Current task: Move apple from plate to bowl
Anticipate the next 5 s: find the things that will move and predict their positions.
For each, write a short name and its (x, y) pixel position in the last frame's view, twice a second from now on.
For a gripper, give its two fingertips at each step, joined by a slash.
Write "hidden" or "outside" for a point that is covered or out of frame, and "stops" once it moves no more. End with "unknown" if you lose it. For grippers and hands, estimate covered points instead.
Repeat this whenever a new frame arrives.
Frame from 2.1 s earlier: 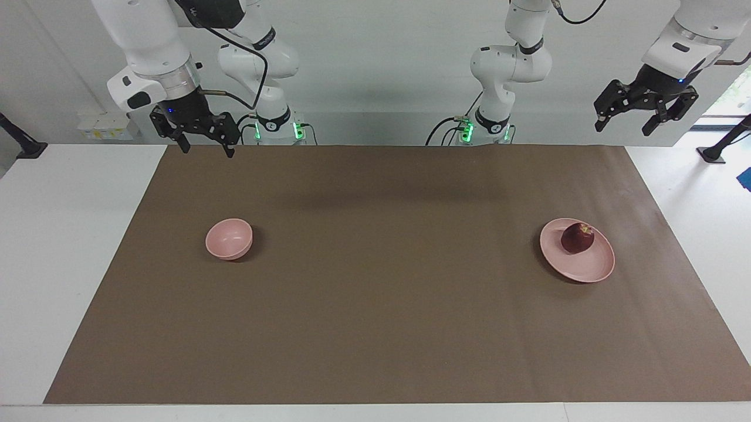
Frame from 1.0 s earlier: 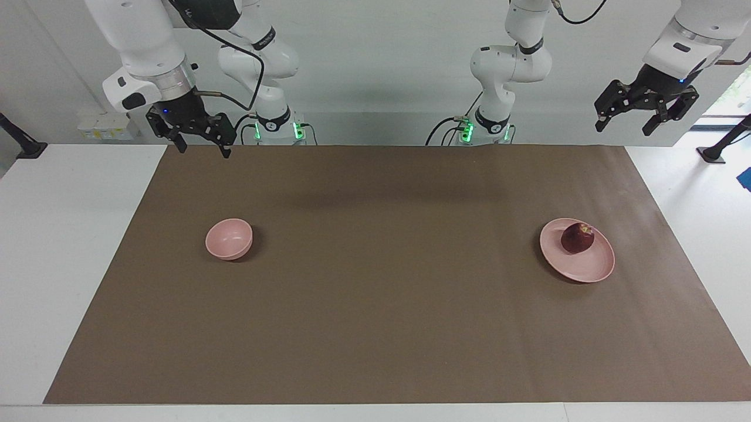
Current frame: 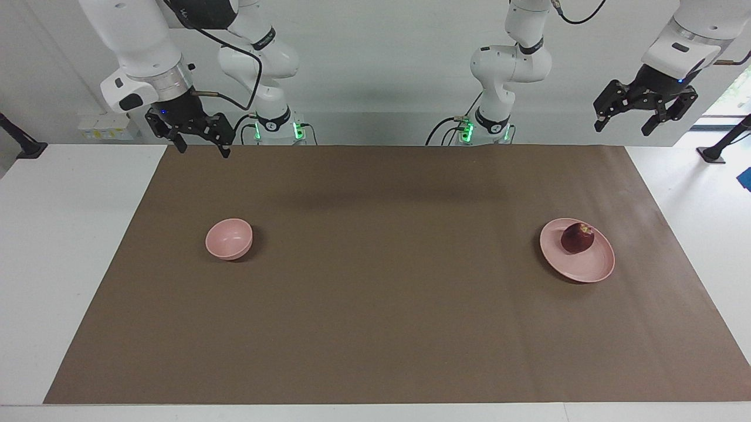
dark red apple: (577, 238) (577, 238) (577, 238) (577, 238) (577, 238) (577, 238) (577, 238) (577, 236) (523, 221) (476, 206) (444, 188)
robot's left gripper: (600, 128)/(644, 132) (597, 128)/(641, 132) (599, 148)/(641, 151) (590, 186)/(629, 188) (578, 225)/(613, 227) (573, 247)/(605, 247) (568, 246)/(591, 246) (572, 243)/(594, 243) (518, 224)/(535, 230) (475, 208)/(486, 217) (444, 188)/(454, 199)
robot's right gripper: (186, 150)/(226, 154) (212, 151)/(247, 155) (251, 160)/(278, 164) (293, 172)/(314, 179) (339, 181)/(358, 189) (357, 183)/(375, 192) (362, 180)/(381, 190) (368, 177)/(388, 186) (386, 177)/(404, 188) (405, 177)/(418, 194) (412, 178)/(422, 198)

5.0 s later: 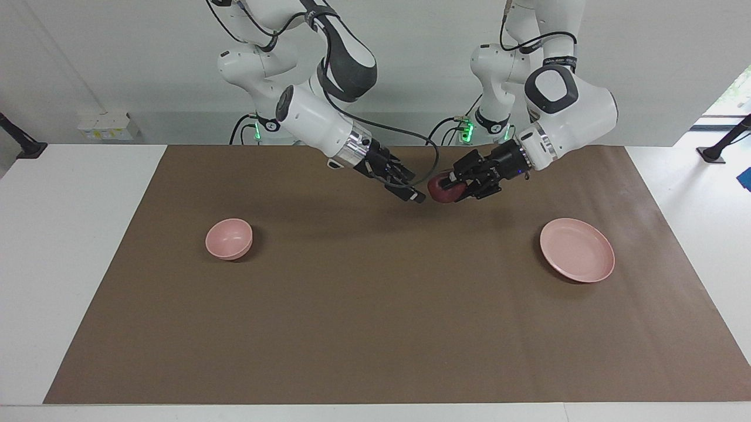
dark red apple: (444, 188) (437, 182) (438, 182) (438, 181) (438, 181) (437, 181) (429, 183) (420, 187) (379, 208) (331, 229) (273, 236)
robot's left gripper: (444, 188)/(454, 199) (433, 181)/(444, 193) (433, 180)/(444, 193) (431, 180)/(442, 193) (429, 179)/(440, 192) (429, 179)/(440, 192) (436, 182)/(456, 199) (443, 189)/(468, 205) (464, 196)/(495, 209) (524, 194)/(561, 203) (578, 144)/(623, 151)
robot's right gripper: (412, 178)/(422, 198) (418, 179)/(425, 200) (423, 178)/(431, 199) (425, 177)/(434, 198) (427, 175)/(436, 196) (429, 178)/(437, 196) (425, 183)/(432, 199) (409, 193)/(424, 202) (374, 216)/(396, 218) (325, 240)/(350, 235) (265, 255)/(291, 246)

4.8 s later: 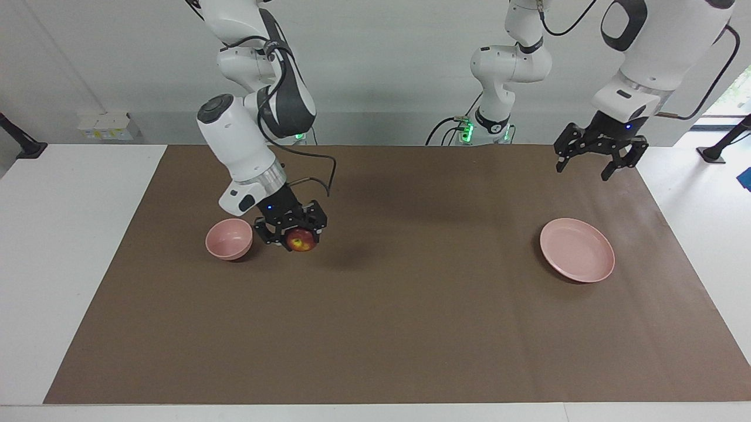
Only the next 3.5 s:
dark red apple: (299, 237) (238, 234) (231, 235) stops
robot's left gripper: (560, 171)/(602, 178) (586, 130)/(632, 136) (585, 127)/(631, 132) (584, 143)/(628, 148) stops
robot's right gripper: (293, 249)/(319, 242) (234, 247)/(259, 239) (215, 235)/(239, 230) (210, 241)/(241, 234) (172, 223)/(209, 221) (159, 191)/(197, 196) (174, 152)/(214, 156) (174, 157)/(214, 160)

